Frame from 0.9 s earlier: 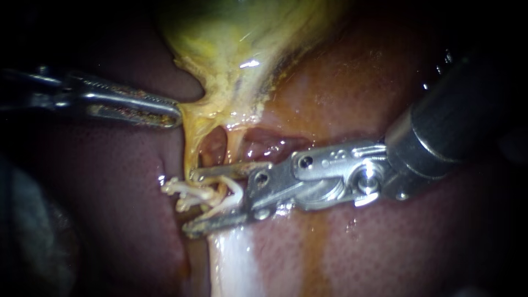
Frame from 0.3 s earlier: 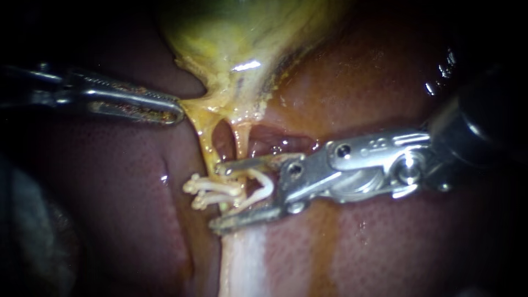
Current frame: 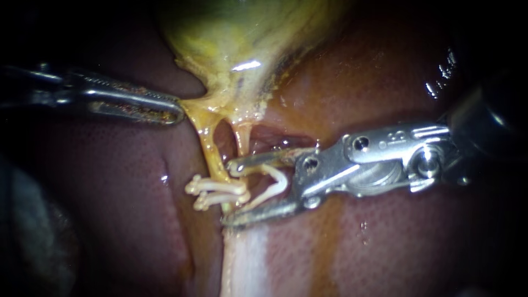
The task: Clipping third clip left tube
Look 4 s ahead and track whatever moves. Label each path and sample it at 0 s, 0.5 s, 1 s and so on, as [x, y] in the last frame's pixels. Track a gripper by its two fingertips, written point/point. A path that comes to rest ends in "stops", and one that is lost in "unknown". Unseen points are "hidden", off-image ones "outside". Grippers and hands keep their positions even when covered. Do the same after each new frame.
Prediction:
white surgical clip: [263, 188] [259, 183] [236, 172] [219, 166] [202, 160] [191, 148] [191, 129] [192, 125] [195, 124]
right gripper: [228, 166]/[223, 220] [229, 163]/[221, 210] [221, 154]/[197, 199] [200, 149]/[180, 191] [179, 144]/[162, 184] [165, 131]/[151, 169] [164, 113]/[149, 149] [164, 114]/[150, 143] [163, 119]/[155, 136]

